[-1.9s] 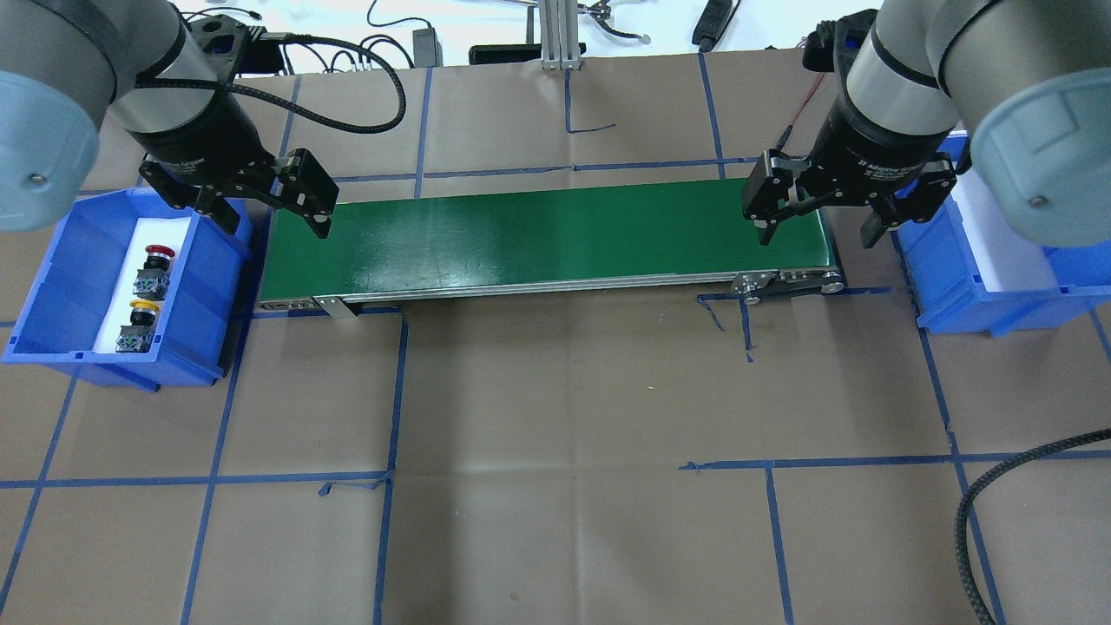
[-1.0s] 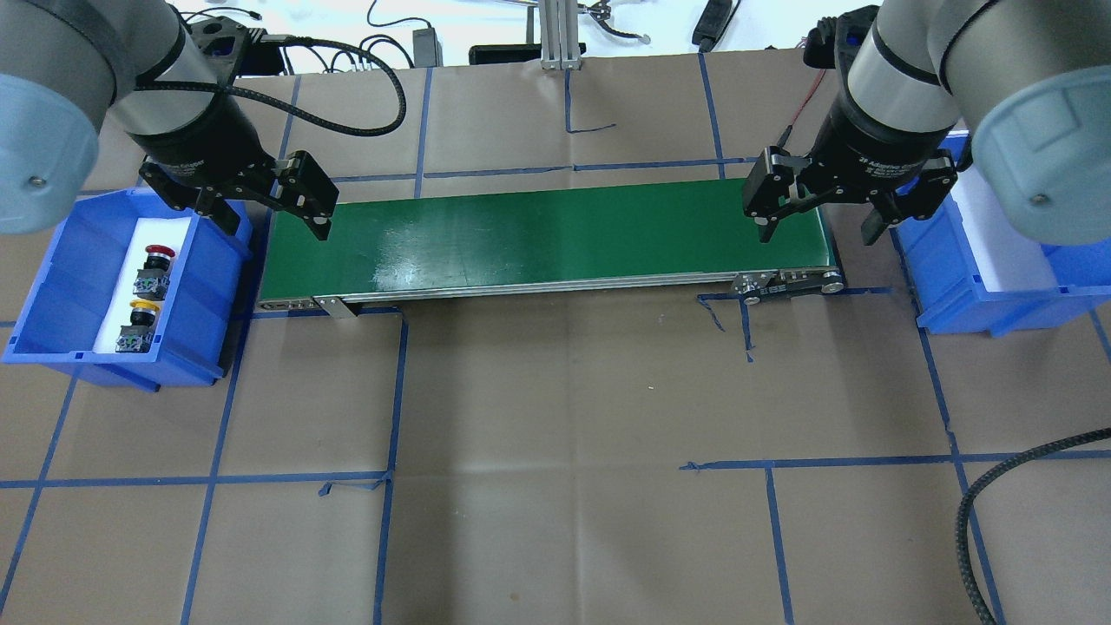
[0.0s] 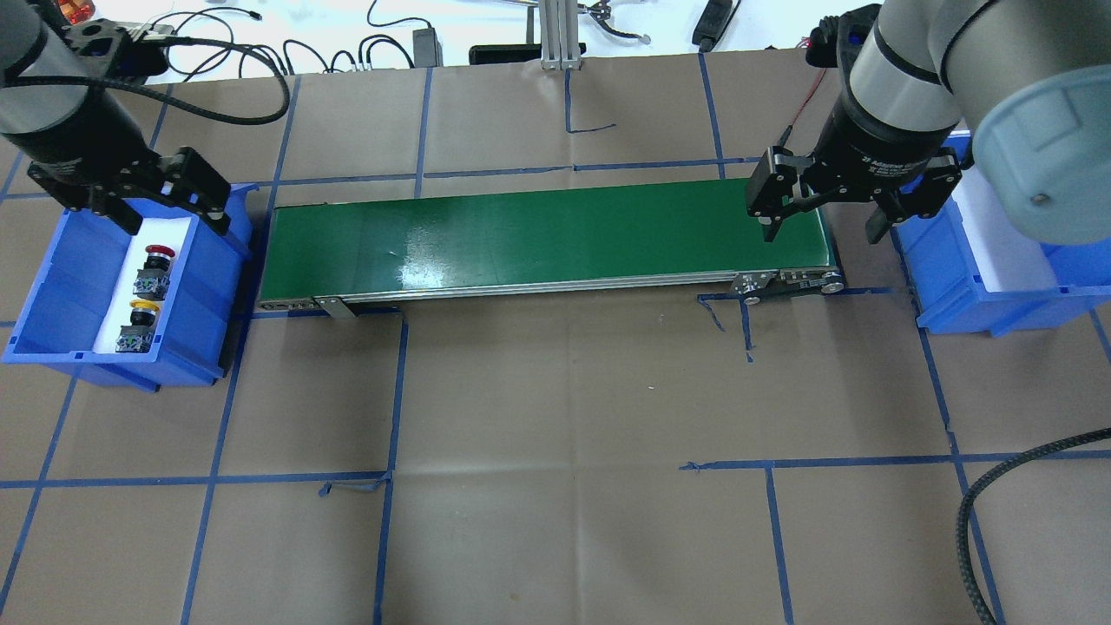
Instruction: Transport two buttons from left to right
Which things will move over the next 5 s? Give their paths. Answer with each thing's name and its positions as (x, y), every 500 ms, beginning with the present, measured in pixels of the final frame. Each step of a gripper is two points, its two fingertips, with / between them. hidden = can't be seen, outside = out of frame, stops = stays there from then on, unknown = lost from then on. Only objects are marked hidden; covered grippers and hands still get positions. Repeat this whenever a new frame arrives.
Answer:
yellow-capped push button: (137, 326) (137, 326) (137, 326) (137, 326) (137, 326) (137, 326) (137, 326) (133, 324) (101, 299) (66, 257) (154, 217)
robot's left gripper: (147, 232)/(228, 232) (9, 280)/(82, 281) outside/(66, 305) (54, 322)/(117, 325) (86, 330)/(145, 332) (110, 330)/(166, 333) (120, 334)/(173, 336) (132, 336)/(164, 338) (101, 308)/(128, 309) (57, 268)/(86, 269) (147, 223)/(178, 223)

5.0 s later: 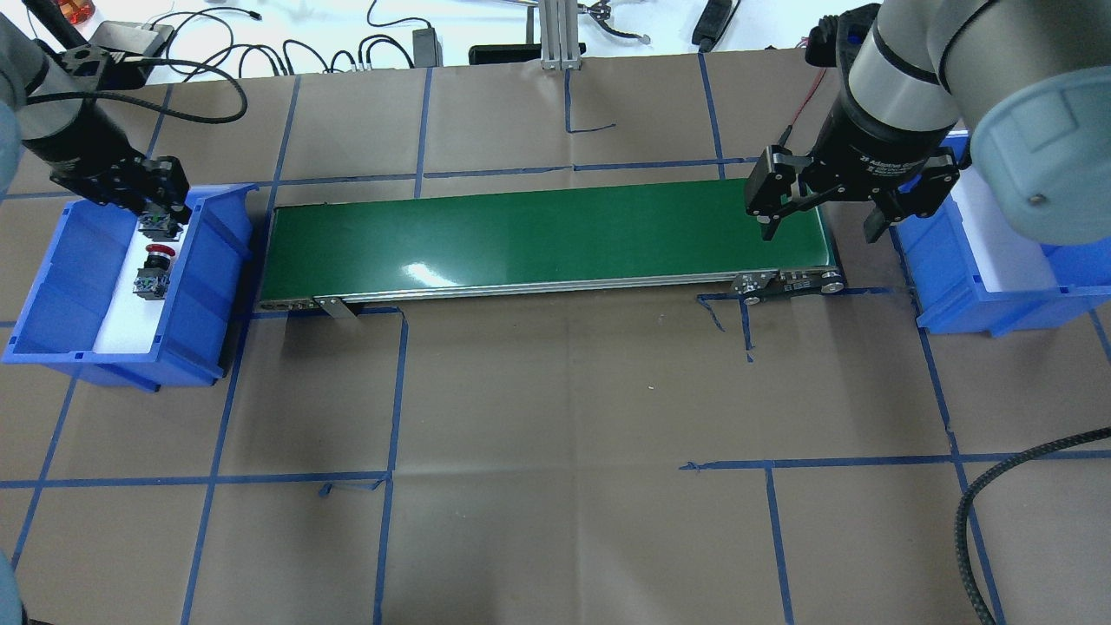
yellow-capped push button: (161, 214) (284, 215) (352, 231) (361, 236) (373, 239) (390, 237) (407, 236) (422, 236) (437, 234) (452, 233) (470, 232)
robot's left gripper: (157, 222)/(187, 221) (280, 223)/(310, 221) (344, 239)/(372, 238) (350, 247)/(378, 247) (318, 224)/(378, 221) (251, 172)/(322, 168) (146, 169)/(219, 168) (57, 216)/(123, 216) (62, 241)/(124, 241) (108, 262)/(166, 262) (130, 280)/(186, 280)

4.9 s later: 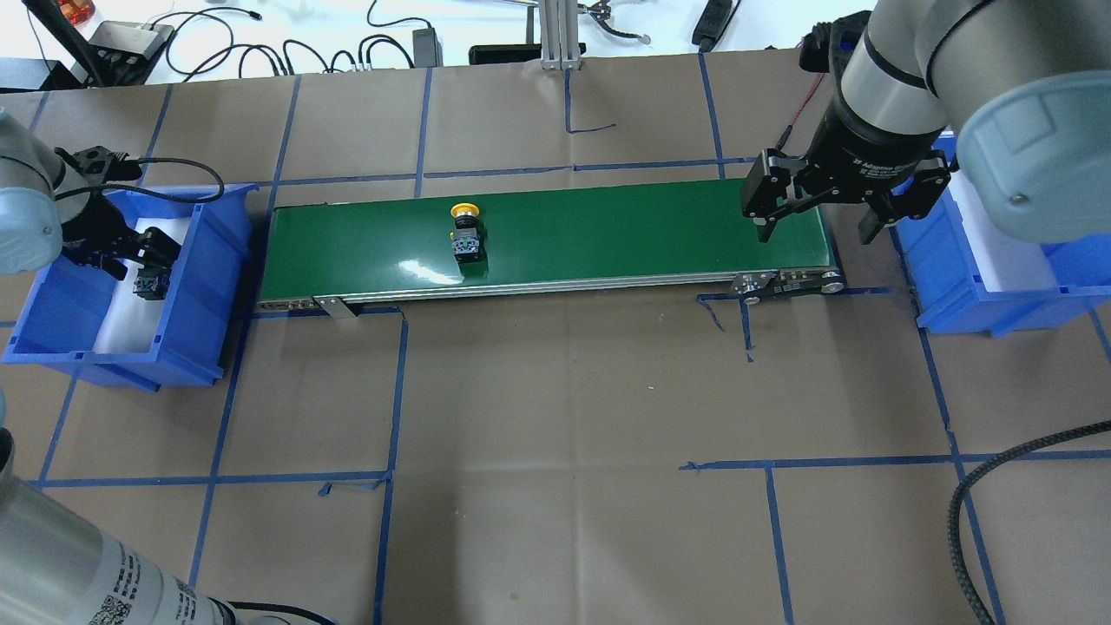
yellow-capped push button: (467, 233) (481, 231) (495, 230) (509, 229) (524, 228) (539, 227) (554, 227) (570, 225) (587, 225) (604, 224) (619, 222)
red-capped push button: (155, 273) (155, 273) (152, 270) (131, 256) (100, 226) (130, 205) (228, 207) (280, 226) (296, 235) (312, 243) (328, 243)
robot's left gripper: (128, 277)/(183, 277) (134, 281)/(189, 281) (142, 275)/(178, 276) (133, 263)/(159, 264) (78, 230)/(107, 230) (114, 206)/(144, 204) (229, 215)/(260, 211) (278, 237)/(307, 232) (299, 247)/(326, 241) (299, 249)/(330, 242) (264, 213)/(326, 202)
robot's right gripper: (766, 234)/(858, 236) (765, 234)/(858, 236) (765, 234)/(858, 236) (764, 234)/(856, 237) (758, 230)/(848, 232) (748, 216)/(833, 218) (737, 200)/(817, 203) (727, 191)/(802, 194) (720, 188)/(793, 190) stops

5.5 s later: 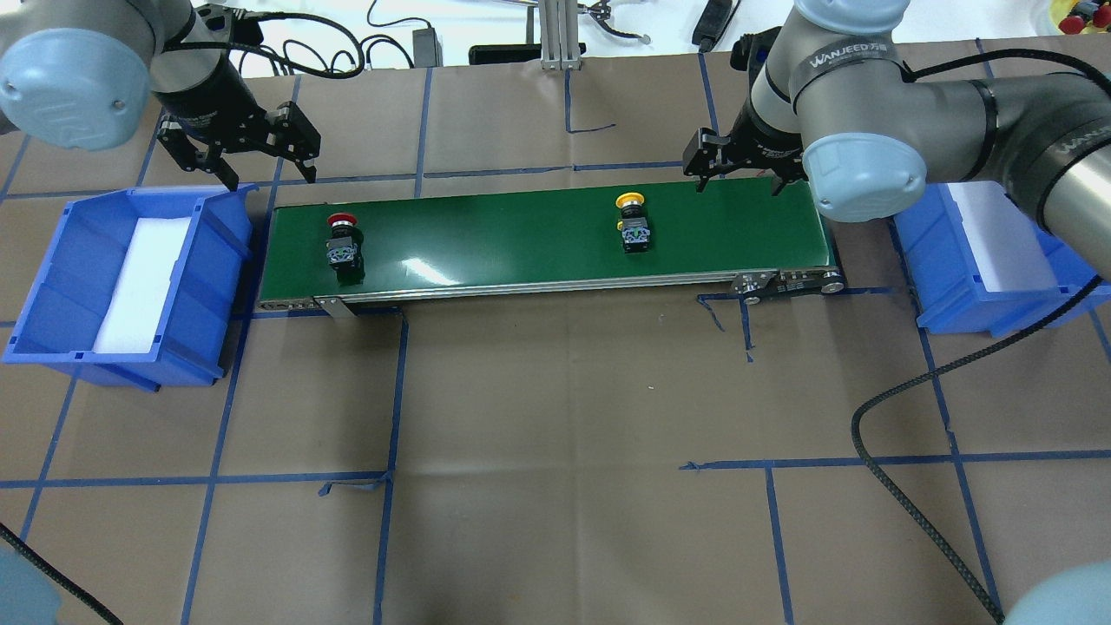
yellow-capped push button: (634, 222) (649, 220) (663, 220) (678, 220) (694, 219) (710, 218) (783, 180) (950, 141) (998, 175) (1006, 227) (1004, 258)
red-capped push button: (344, 241) (358, 241) (373, 240) (388, 239) (403, 238) (417, 237) (431, 236) (446, 235) (460, 234) (474, 234) (488, 234)
robot's left gripper: (242, 188)/(313, 179) (254, 196)/(332, 195) (247, 212)/(328, 210) stops
robot's right gripper: (703, 184)/(772, 188) (697, 189)/(764, 194) (693, 194)/(759, 198) (680, 208)/(744, 211) (675, 216)/(738, 219) (684, 225)/(733, 226) (748, 198)/(778, 196) (919, 142)/(954, 138) (1036, 183)/(1069, 177) (1004, 237)/(1034, 232) (987, 270)/(1015, 266)

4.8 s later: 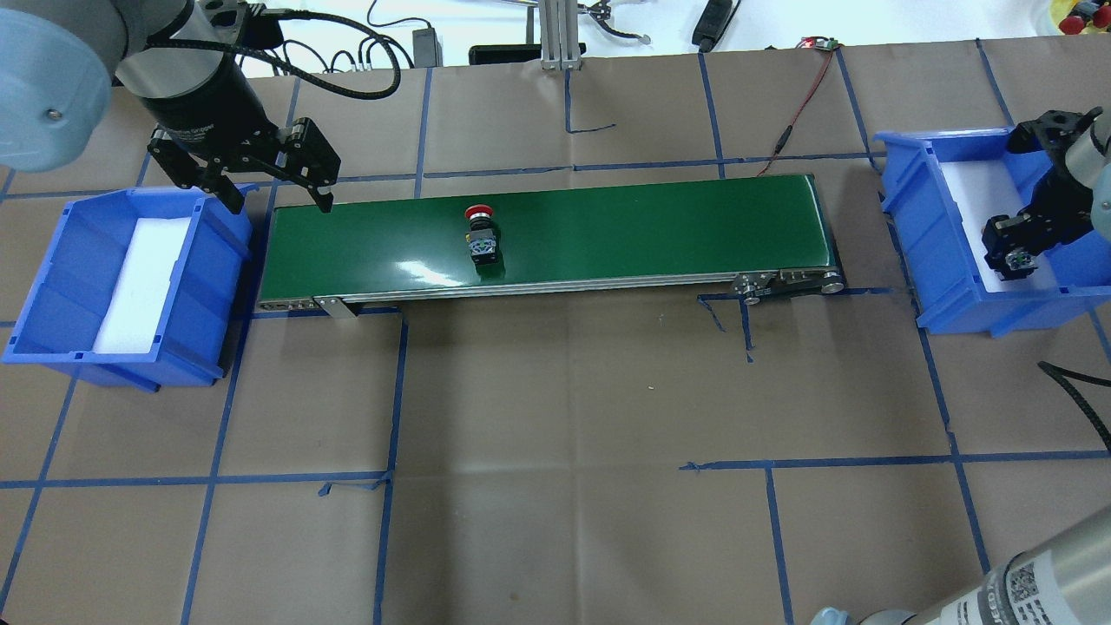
red-capped push button: (481, 234) (494, 233) (508, 233) (521, 231) (534, 231) (547, 230) (560, 229) (574, 227) (590, 227) (607, 226) (623, 225)
robot's right gripper: (996, 258)/(1025, 253) (983, 274)/(1011, 270) (974, 269)/(1031, 262) (999, 236)/(1068, 226) (1050, 149)/outside (946, 121)/(1036, 119) (830, 145)/(917, 144) (790, 157)/(876, 155) (772, 158)/(856, 160) (758, 171)/(837, 175) (730, 183)/(803, 189)

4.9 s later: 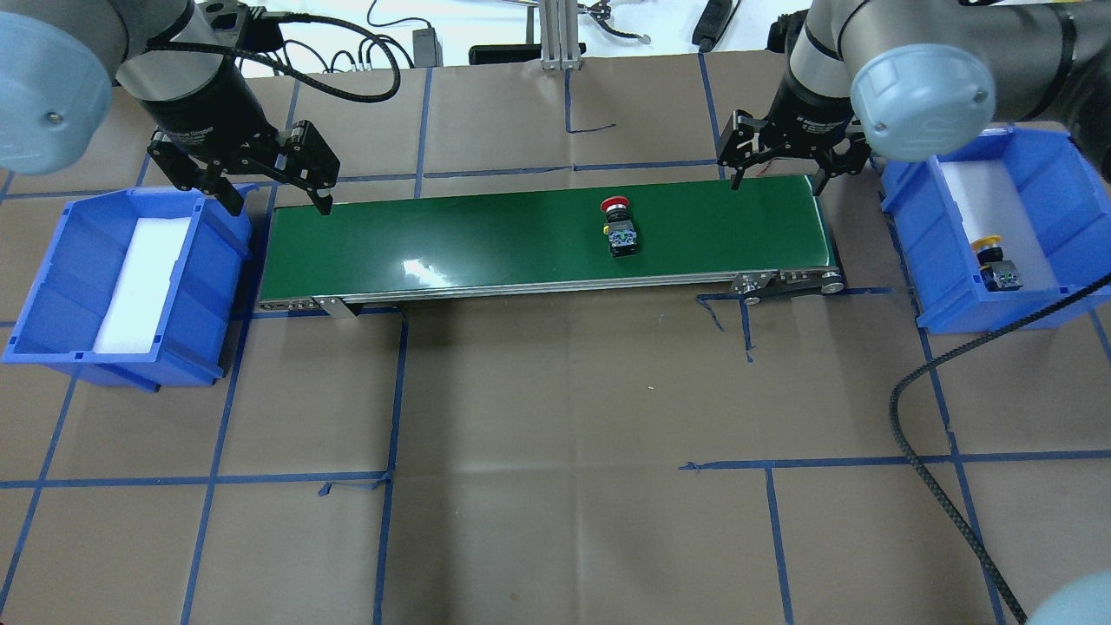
red-capped push button: (620, 226) (635, 225) (650, 224) (666, 223) (682, 221) (697, 220) (746, 199) (825, 157) (903, 115) (945, 120) (967, 150)
robot's right gripper: (740, 182)/(814, 188) (698, 190)/(768, 196) (691, 196)/(759, 202) (687, 199)/(753, 205) (684, 208)/(749, 214) (682, 218)/(746, 223) (689, 231)/(736, 234) (708, 221)/(736, 223) (824, 132)/(857, 132) (1012, 125)/(1046, 123) (1016, 159)/(1046, 157)

